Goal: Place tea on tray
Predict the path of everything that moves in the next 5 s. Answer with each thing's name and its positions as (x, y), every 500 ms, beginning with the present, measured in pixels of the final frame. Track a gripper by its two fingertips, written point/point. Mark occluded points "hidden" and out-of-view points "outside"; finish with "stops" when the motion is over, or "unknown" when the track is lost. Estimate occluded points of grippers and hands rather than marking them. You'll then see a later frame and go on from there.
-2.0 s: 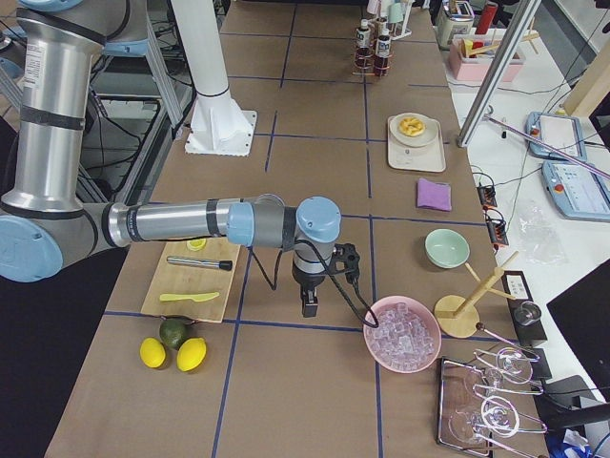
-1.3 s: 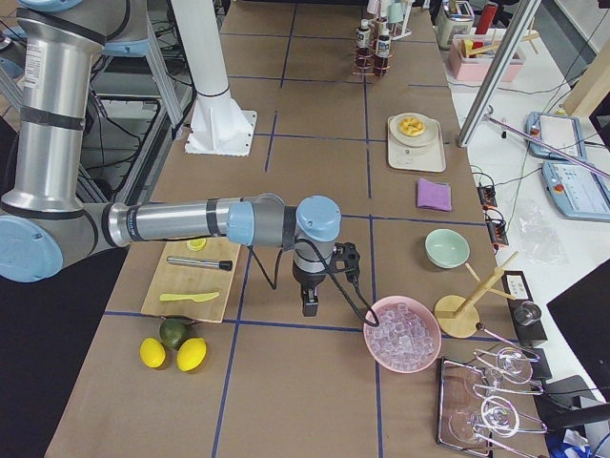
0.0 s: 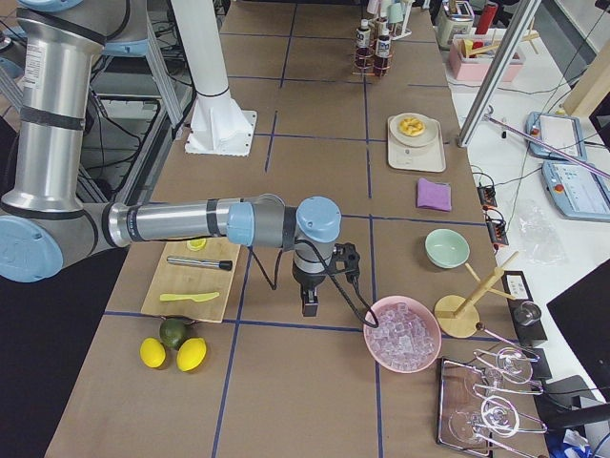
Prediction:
dark tea bottle with white cap: (362, 45) (362, 45) (362, 45) (362, 45) (362, 45) (363, 40) (365, 30) (365, 21) (357, 12) (359, 31) (355, 62)
robot's left gripper: outside/(358, 5) (363, 11)/(364, 19) (364, 17)/(365, 26) (365, 22)/(365, 27) (365, 23)/(366, 27) (366, 23)/(366, 27) (370, 12)/(370, 15) outside outside (366, 4)/(366, 7) (358, 36)/(359, 40)

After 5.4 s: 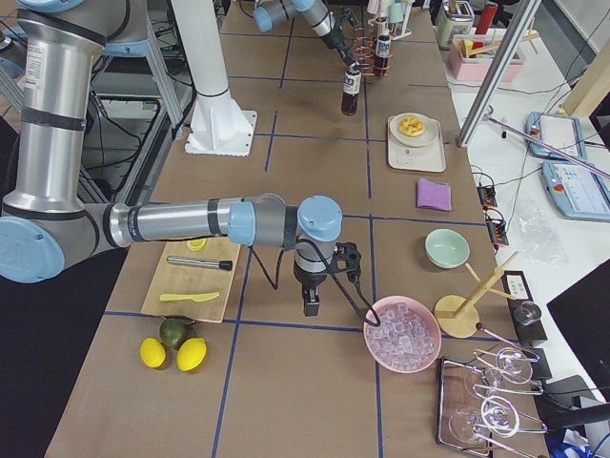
dark tea bottle with white cap: (351, 93) (349, 105) (348, 116) stops
robot's left gripper: (355, 66)/(356, 71) (354, 88)/(356, 92) (351, 92)/(353, 98) (346, 78)/(348, 91) (343, 53)/(342, 65) (344, 20)/(340, 32) outside/(340, 1) outside stops
robot's right gripper: (305, 278)/(308, 310) (305, 278)/(309, 310) (306, 278)/(309, 310) (307, 276)/(311, 309) (316, 268)/(321, 299) (330, 243)/(340, 272) (345, 183)/(352, 208) (341, 122)/(343, 144) (340, 88)/(340, 106) (351, 82)/(350, 96) (354, 86)/(354, 97)

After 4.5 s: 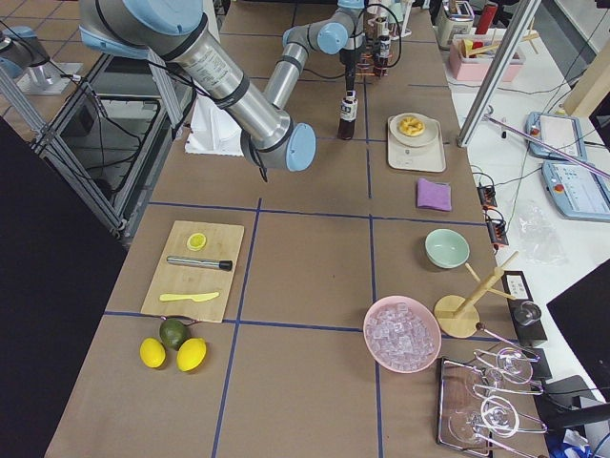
dark tea bottle with white cap: (348, 116) (348, 116) (348, 116) (348, 116) (348, 116) (357, 118) (373, 120) (388, 124) (397, 132) (407, 140) (409, 142)
robot's right gripper: (350, 81)/(350, 96) (354, 86)/(354, 97) (354, 89)/(354, 97) (354, 91)/(353, 99) (353, 92)/(352, 99) (351, 93)/(351, 99) (361, 91)/(361, 96) (405, 100)/(405, 105) (420, 110)/(421, 116) (417, 116)/(418, 122) (420, 102)/(422, 118)

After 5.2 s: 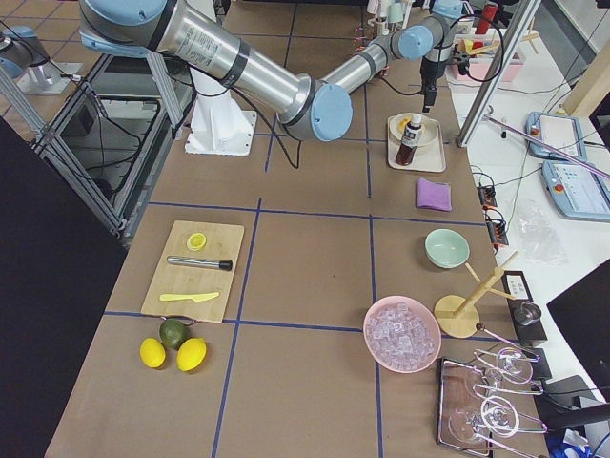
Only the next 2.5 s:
robot's right gripper: (422, 96)/(425, 112) (417, 110)/(422, 128) (388, 179)/(399, 201) (336, 258)/(351, 286) (307, 290)/(314, 323) (306, 293)/(309, 327)

